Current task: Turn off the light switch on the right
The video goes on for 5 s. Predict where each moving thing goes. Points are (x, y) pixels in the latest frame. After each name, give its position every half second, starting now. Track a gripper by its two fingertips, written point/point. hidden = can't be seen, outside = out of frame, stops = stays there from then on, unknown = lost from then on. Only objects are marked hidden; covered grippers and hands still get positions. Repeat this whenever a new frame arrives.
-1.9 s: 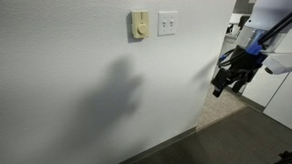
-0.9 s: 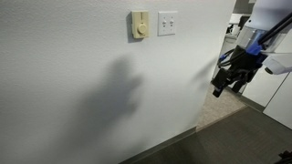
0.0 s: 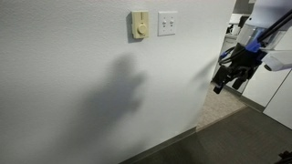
gripper: (233, 88)/(217, 92) (233, 81)/(217, 84) (231, 74)/(215, 77) (229, 74)/(213, 77) (222, 67)/(211, 73) (213, 54)/(206, 63) (212, 54)/(205, 62) (211, 48)/(205, 58) (207, 29)/(205, 43) stops

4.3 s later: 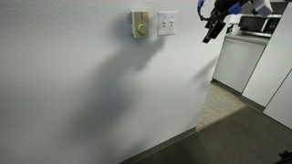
gripper: (206, 28)/(205, 41) (206, 28)/(205, 41) (201, 30)/(201, 44) (197, 31)/(203, 45) (190, 24)/(200, 37) (185, 19)/(195, 33) (179, 16)/(189, 30) (178, 16)/(188, 30) (175, 22)/(184, 36) (173, 19)/(181, 33) (172, 19)/(181, 33)

